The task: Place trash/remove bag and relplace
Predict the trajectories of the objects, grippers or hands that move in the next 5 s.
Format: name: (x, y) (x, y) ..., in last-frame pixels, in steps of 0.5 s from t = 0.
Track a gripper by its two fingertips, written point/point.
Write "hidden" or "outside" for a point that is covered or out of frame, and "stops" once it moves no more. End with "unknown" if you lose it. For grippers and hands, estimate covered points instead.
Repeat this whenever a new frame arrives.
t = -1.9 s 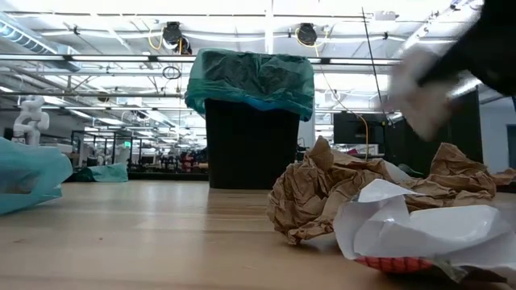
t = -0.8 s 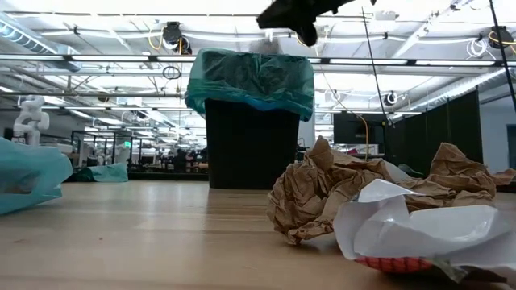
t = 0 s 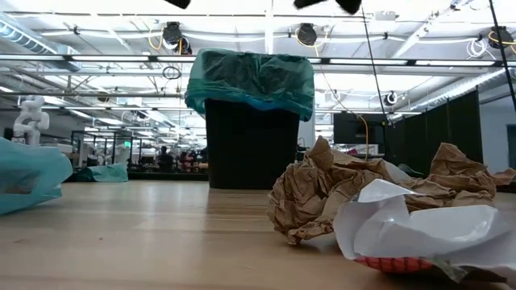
large crumpled brown paper: (375, 190) (375, 190) (375, 190) (340, 124) (313, 71) hidden (268, 63) hidden hidden hidden hidden
small printed paper scrap: (389, 184) (389, 184) (389, 184) (364, 188) (344, 192) stops
robot's left gripper: (183, 4)/outside outside (202, 1)/outside (202, 1)/outside (195, 9)/outside (193, 6)/outside (195, 4)/outside (188, 12)/(174, 5) (149, 18)/(135, 5) (137, 18)/(127, 5) (143, 25)/(136, 15)
robot's right gripper: outside/(297, 5) outside/(375, 21) (433, 125)/(417, 145) (423, 178)/(418, 185) (313, 21)/(313, 21) outside (269, 32)/(271, 34) (277, 7)/(281, 17) (312, 2)/(313, 11) (362, 51)/(362, 61) (370, 127)/(374, 132)

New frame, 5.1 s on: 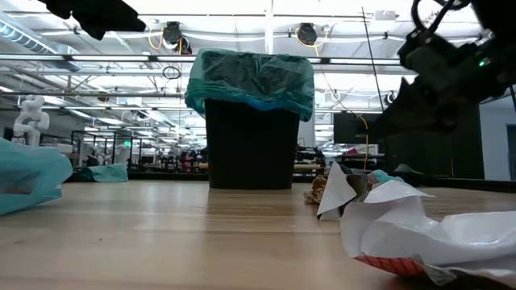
brown paper wad: (348, 178) (348, 178) (346, 176) (328, 147) (297, 48) (271, 7) (267, 4) hidden hidden hidden hidden
robot's left gripper: (143, 25)/(136, 15) (143, 25)/(136, 15) (140, 27)/(131, 16) (122, 74)/(113, 68) (148, 34)/(143, 24) (151, 31)/(152, 29) (152, 27)/(152, 27) (153, 27)/(153, 27) (148, 24)/(148, 24) (119, 62)/(119, 62) (121, 56)/(121, 56)
robot's right gripper: (366, 133)/(371, 137) (362, 175)/(368, 178) (354, 183)/(354, 183) (341, 163)/(341, 163) (310, 54)/(310, 54) (278, 13)/(278, 13) (274, 9)/(275, 11) (271, 19)/(278, 28) (270, 17)/(273, 28) (307, 92)/(309, 100) (325, 166)/(326, 169)

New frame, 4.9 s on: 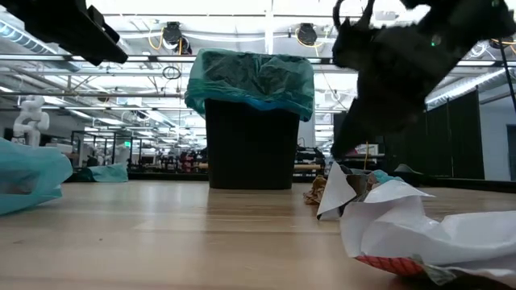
small brown paper scrap: (319, 191) (311, 193) (293, 114) (274, 36) (260, 42) hidden hidden hidden hidden hidden hidden
crumpled teal wad: (382, 184) (380, 184) (380, 184) (380, 184) (380, 184) (380, 184) (380, 184) (380, 184) hidden (269, 32) (258, 15)
robot's left gripper: (121, 57)/(121, 57) (121, 55)/(121, 55) (122, 55)/(122, 55) (126, 51)/(126, 51) (130, 50)/(130, 50) outside outside outside outside outside outside
robot's right gripper: (332, 152)/(333, 156) (309, 196)/(310, 196) (276, 46)/(276, 46) (270, 29)/(270, 29) (261, 30)/(266, 41) (262, 32)/(267, 44) (259, 26)/(264, 39) (334, 74)/(331, 88) (371, 184)/(363, 184) (314, 117)/(314, 117) (260, 9)/(260, 9)

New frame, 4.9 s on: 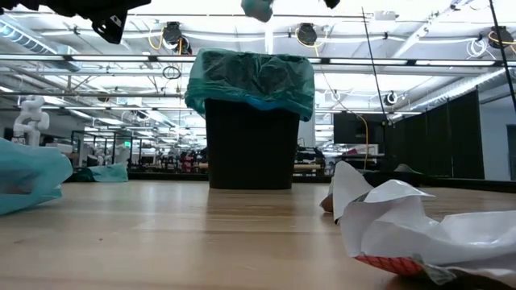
crumpled teal wad: (257, 6) (259, 51) hidden hidden hidden hidden hidden hidden hidden hidden hidden
small printed paper scrap: (348, 193) (348, 193) (348, 193) (348, 193) (348, 193) (348, 193) (343, 193) (281, 191) (202, 189) stops
robot's left gripper: outside outside outside outside outside (134, 6)/(134, 6) (133, 10)/(133, 10) (132, 12)/(132, 12) (114, 34)/(114, 34) (104, 96)/(104, 96) (105, 95)/(105, 95)
robot's right gripper: outside (262, 41)/(263, 42) (254, 37)/(264, 45) (254, 2)/(258, 17) (292, 86)/(292, 96) (334, 101)/(337, 115) (351, 147)/(358, 157) (344, 189)/(349, 194) (293, 142)/(297, 146) (248, 106)/(255, 115) (220, 124)/(227, 128)

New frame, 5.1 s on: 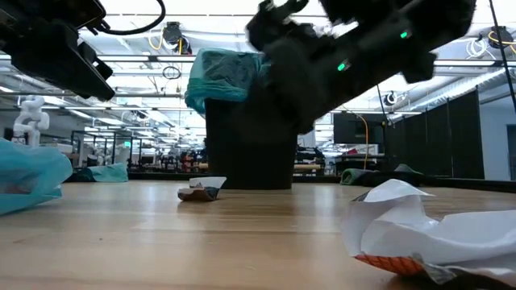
small printed paper scrap: (202, 189) (201, 188) (189, 152) (188, 73) (215, 19) hidden hidden hidden hidden hidden hidden
white paper with red print: (431, 234) (431, 234) (431, 234) (431, 234) (431, 234) (431, 234) (431, 234) (431, 234) (431, 234) (421, 234) (341, 152)
robot's left gripper: (106, 94)/(106, 94) (106, 94)/(106, 94) (106, 94)/(106, 94) (107, 93)/(107, 93) (109, 93)/(109, 93) (145, 45)/(145, 45) (149, 48)/(149, 48) (153, 48)/(153, 48) (105, 35)/(105, 35) stops
robot's right gripper: (205, 143)/(214, 143) (195, 183)/(204, 177) (200, 179)/(200, 179) (203, 33)/(203, 33) (233, 31)/(233, 31) (234, 32)/(239, 35) (225, 17)/(233, 21) (304, 49)/(303, 60) (395, 143)/(369, 153) (413, 213)/(379, 214) (330, 185)/(330, 185)

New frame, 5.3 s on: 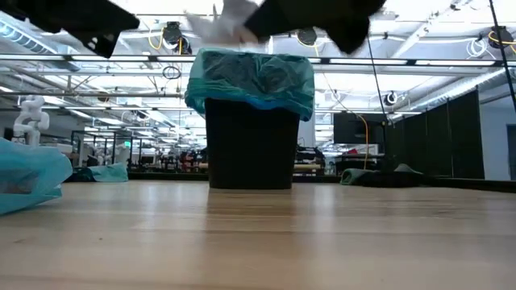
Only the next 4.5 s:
white paper with red print: (228, 23) (246, 0) hidden hidden hidden hidden hidden hidden hidden hidden
robot's left gripper: (131, 18)/(131, 18) (131, 16)/(131, 16) (134, 19)/(134, 19) (146, 44)/(146, 44) (169, 6)/(169, 6) (180, 1)/(180, 1) (197, 19)/(197, 18) outside (194, 10)/(194, 10) (195, 48)/(195, 48)
robot's right gripper: (245, 36)/(245, 36) (256, 3)/(256, 3) (251, 39)/(254, 44) (248, 29)/(254, 41) (263, 2)/(265, 12) (320, 8)/(320, 16) (321, 49)/(324, 54) (322, 34)/(323, 46) (323, 45)/(325, 56) (325, 55)/(326, 68)

